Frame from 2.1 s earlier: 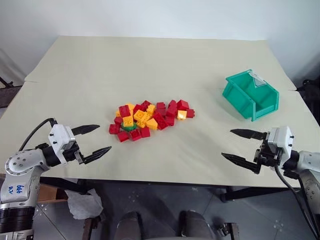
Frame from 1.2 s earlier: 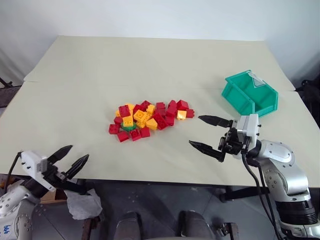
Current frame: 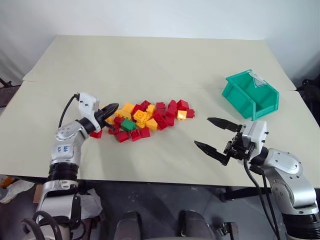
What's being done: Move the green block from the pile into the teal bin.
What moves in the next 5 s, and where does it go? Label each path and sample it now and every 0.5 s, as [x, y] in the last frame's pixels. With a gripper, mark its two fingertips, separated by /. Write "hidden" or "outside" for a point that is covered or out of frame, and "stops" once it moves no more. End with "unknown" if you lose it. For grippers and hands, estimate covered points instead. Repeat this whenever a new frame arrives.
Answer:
green block: [128, 125] [128, 125] [128, 125] [128, 125] [128, 125] [128, 125] [125, 127] [120, 130] stops
red block: [114, 129] [114, 129] [114, 129] [114, 129] [114, 129] [114, 129] [111, 130] [109, 131] [106, 132] [103, 133] [101, 134]
red block: [123, 136] [123, 136] [123, 136] [123, 136] [123, 136] [123, 136] [121, 137] [118, 140] [115, 140] [112, 139] [109, 139]
left gripper: [118, 104]/[118, 107] [118, 137]/[118, 139] [70, 134]/[81, 145] [109, 111]/[115, 131] [127, 115]/[135, 129] [133, 117]/[139, 128] [131, 121]/[135, 127] [123, 121]/[126, 127] [120, 124]/[124, 130] [117, 127]/[121, 134] [115, 127]/[120, 135]
right gripper: [207, 119]/[194, 141] [206, 118]/[193, 141] [203, 119]/[191, 142] [203, 119]/[192, 143] [206, 122]/[193, 144] [206, 121]/[192, 143] [207, 121]/[193, 143] [206, 121]/[191, 142] [206, 123]/[190, 143] [205, 124]/[189, 144] [204, 125]/[188, 145]

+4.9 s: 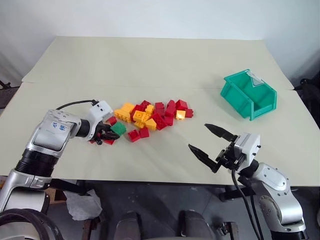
green block: [118, 128] [118, 128] [118, 128] [119, 130] [138, 113] [185, 123] [218, 145] [214, 143] [211, 142] [209, 142] [215, 127]
left gripper: [114, 129]/[119, 136] [117, 118]/[122, 127] [115, 119]/[125, 135] [114, 125]/[118, 134] [131, 108]/[135, 118] [178, 116]/[179, 128] [217, 135]/[215, 148] [180, 132]/[182, 148] [144, 130]/[148, 149] [126, 131]/[134, 154] [130, 130]/[138, 152]
right gripper: [204, 125]/[188, 145] [204, 125]/[188, 145] [204, 125]/[188, 145] [204, 124]/[188, 143] [205, 124]/[189, 143] [222, 123]/[204, 143] [264, 158]/[240, 171] [250, 149]/[232, 165] [237, 141]/[225, 159] [218, 131]/[211, 149] [216, 123]/[208, 133]

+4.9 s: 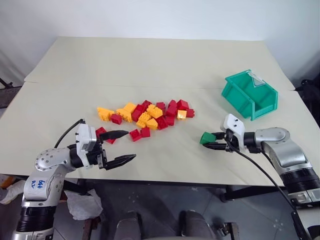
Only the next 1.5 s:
green block: [208, 139] [242, 80] [254, 84] [251, 94]
left gripper: [129, 132]/[136, 155] [133, 121]/[144, 140] [135, 116]/[148, 136] [123, 119]/[135, 139]
right gripper: [209, 134]/[202, 145] [246, 77]/[232, 85] [256, 80]/[246, 83] [245, 76]/[230, 95]

